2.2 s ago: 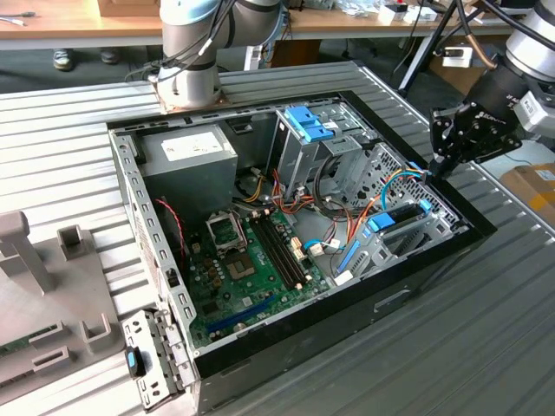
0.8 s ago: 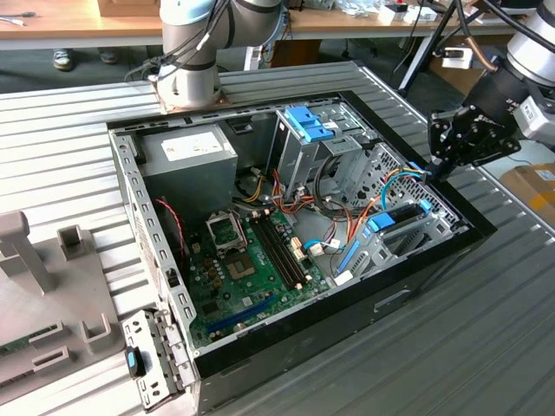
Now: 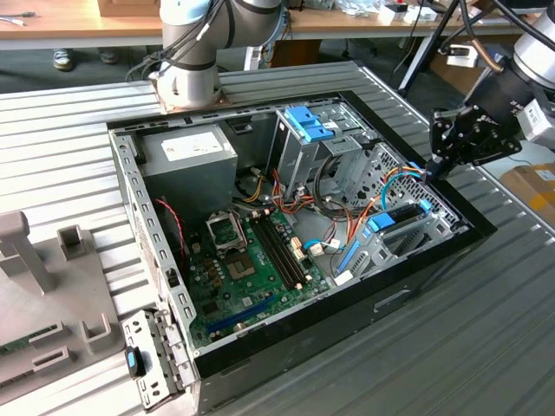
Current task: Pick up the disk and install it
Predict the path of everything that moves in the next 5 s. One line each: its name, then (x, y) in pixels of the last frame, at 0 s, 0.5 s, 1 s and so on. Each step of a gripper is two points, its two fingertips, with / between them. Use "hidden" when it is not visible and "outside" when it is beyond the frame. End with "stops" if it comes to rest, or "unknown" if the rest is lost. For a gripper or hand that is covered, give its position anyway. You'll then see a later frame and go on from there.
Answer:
gripper: (432, 168)/(440, 171) (434, 171)/(442, 173) (435, 173)/(443, 175) (436, 173)/(441, 175) (437, 173)/(441, 174) (441, 169)/(445, 170) (439, 169)/(443, 170) (437, 170)/(441, 171) (430, 172)/(434, 173) (426, 175)/(430, 176) (424, 176)/(429, 177)

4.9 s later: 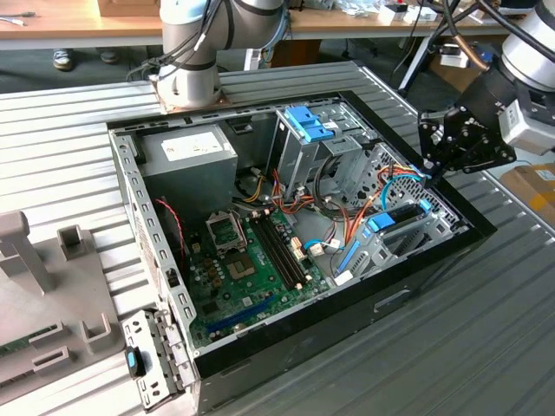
gripper: (426, 175)/(430, 177) (414, 179)/(419, 181) (414, 180)/(419, 182) (415, 180)/(420, 182) (417, 181)/(421, 183) (414, 182)/(419, 185) (415, 184)/(419, 187) (414, 185)/(418, 188) (409, 188)/(413, 191) stops

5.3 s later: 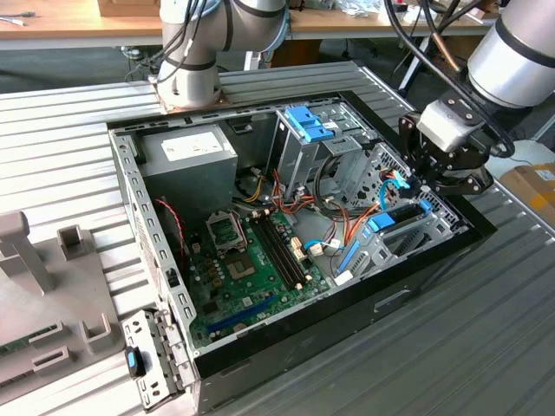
gripper: (409, 187)/(413, 190) (411, 189)/(414, 192) (411, 191)/(414, 195) (413, 196)/(416, 199) (412, 197)/(415, 200) (410, 199)/(413, 202) stops

